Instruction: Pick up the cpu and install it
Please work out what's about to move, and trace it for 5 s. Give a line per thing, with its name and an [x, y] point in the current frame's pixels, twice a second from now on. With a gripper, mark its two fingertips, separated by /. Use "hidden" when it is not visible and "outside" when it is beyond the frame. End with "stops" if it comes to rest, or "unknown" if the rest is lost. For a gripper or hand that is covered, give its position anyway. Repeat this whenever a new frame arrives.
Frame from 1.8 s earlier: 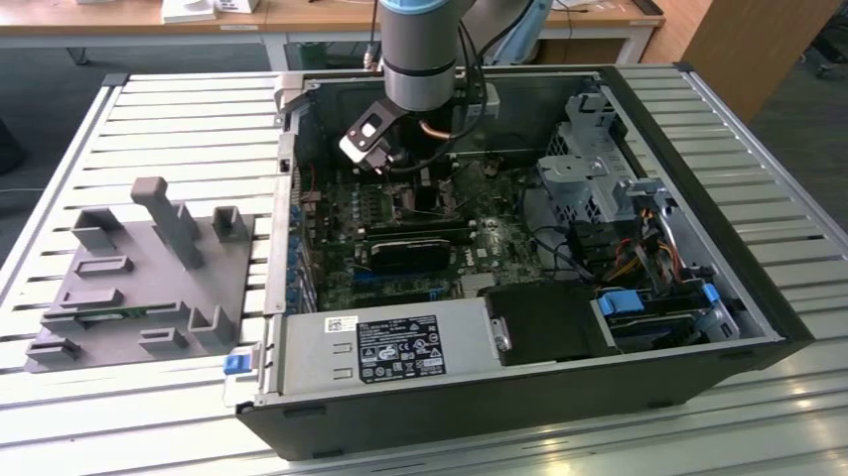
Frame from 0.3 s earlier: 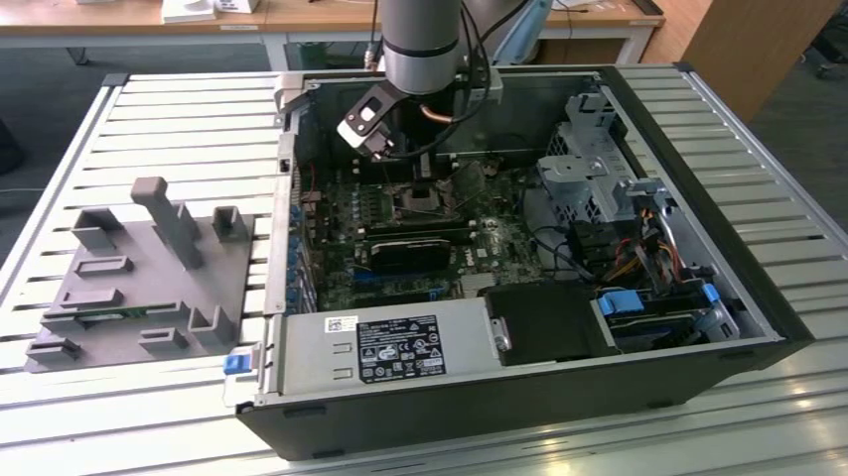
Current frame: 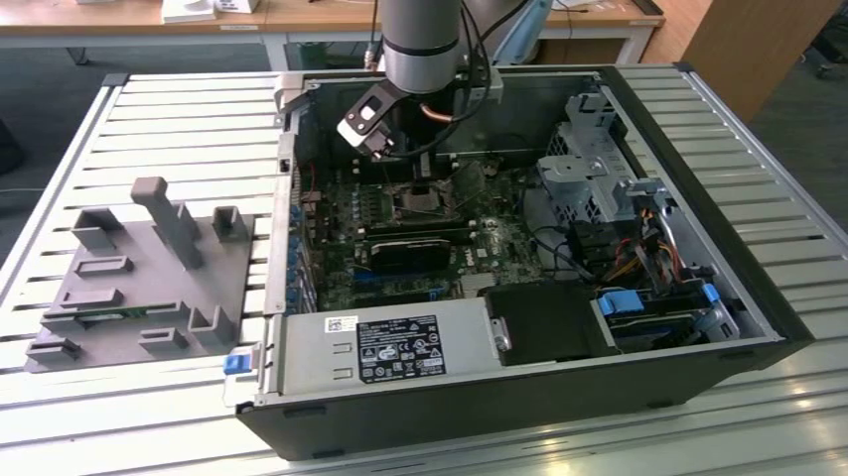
gripper: [422, 206]/[421, 203] [422, 205]/[422, 204] [422, 203]/[422, 203] [422, 201]/[422, 200] [422, 196]/[422, 195] [422, 188]/[422, 188] [423, 178]/[423, 178] [424, 181]/[424, 181] [427, 188]/[427, 188] [443, 187]/[443, 187] [458, 186]/[458, 186]

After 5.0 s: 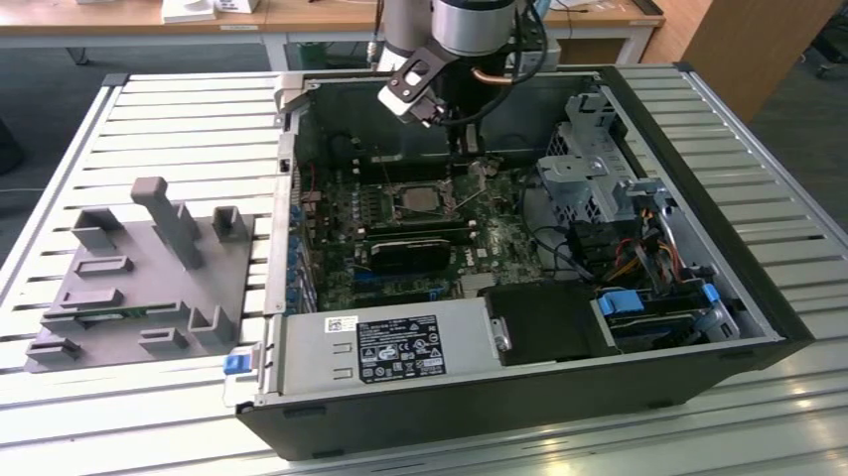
gripper: [458, 186]/[458, 186] [460, 186]/[460, 185] [467, 183]/[467, 183] [474, 180]/[474, 180] [480, 179]/[480, 179] [487, 179]/[487, 179] [493, 179]/[493, 179] [498, 179]/[498, 179] [498, 183]/[498, 183] [496, 186]/[496, 185] [489, 186]/[489, 186]

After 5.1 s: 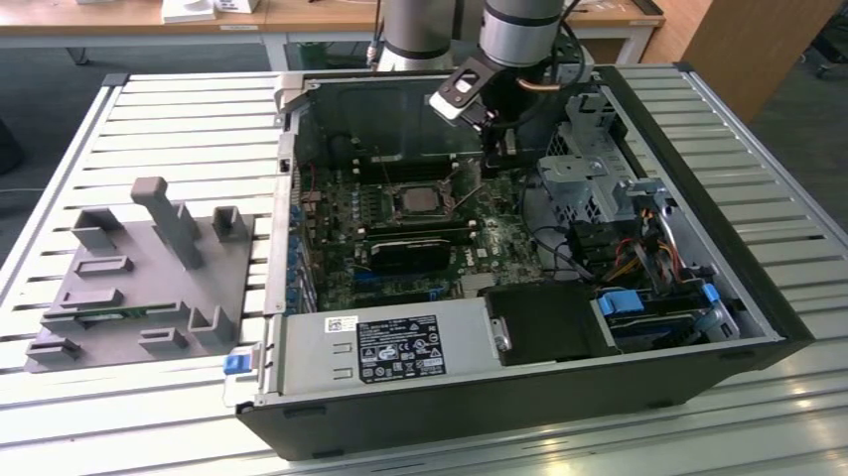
gripper: [489, 186]/[488, 186] [485, 187]/[484, 187] [482, 187]/[482, 187] [480, 187]/[480, 187] [479, 187]/[479, 187] [479, 187]/[478, 187] [476, 188]/[476, 187] stops

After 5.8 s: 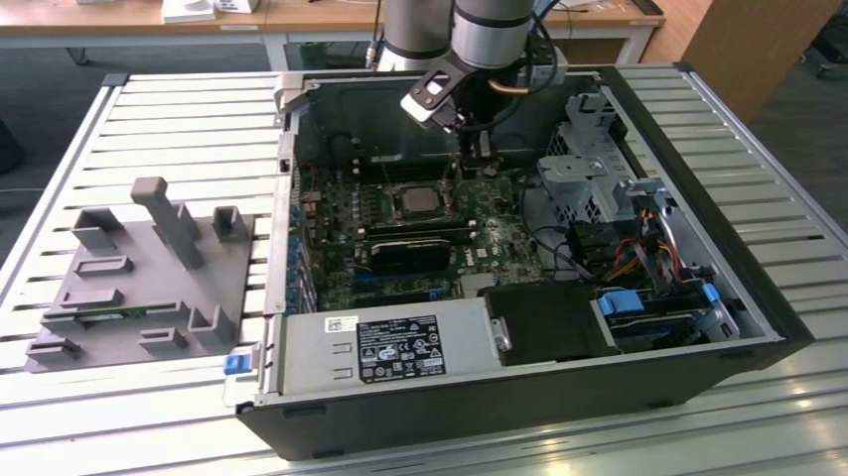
metal CPU socket retention plate: [448, 180] [447, 180] [447, 180] [446, 180] [445, 180] [445, 180] [444, 180] [437, 184] [427, 192] [421, 200] [421, 200]

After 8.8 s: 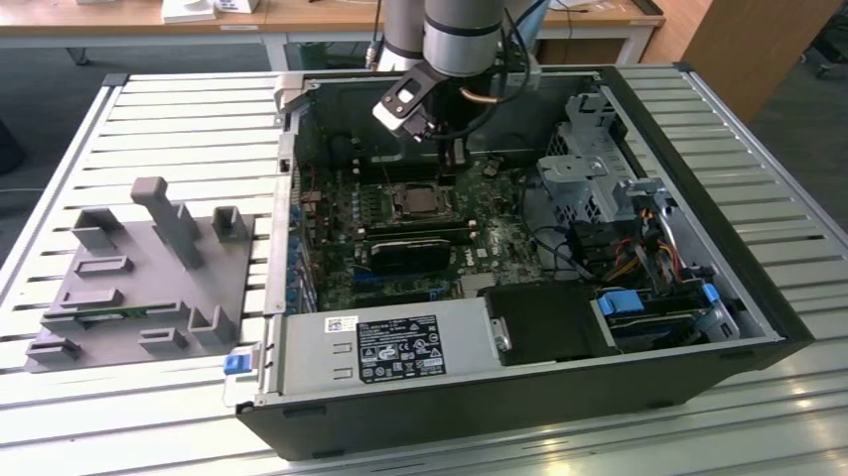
gripper: [446, 196]/[446, 195] [441, 197]/[441, 196] [436, 197]/[436, 197] [434, 199]/[434, 199] [431, 201]/[431, 200] [426, 202]/[426, 201] [422, 202]/[422, 202] [420, 203]/[420, 203] stops

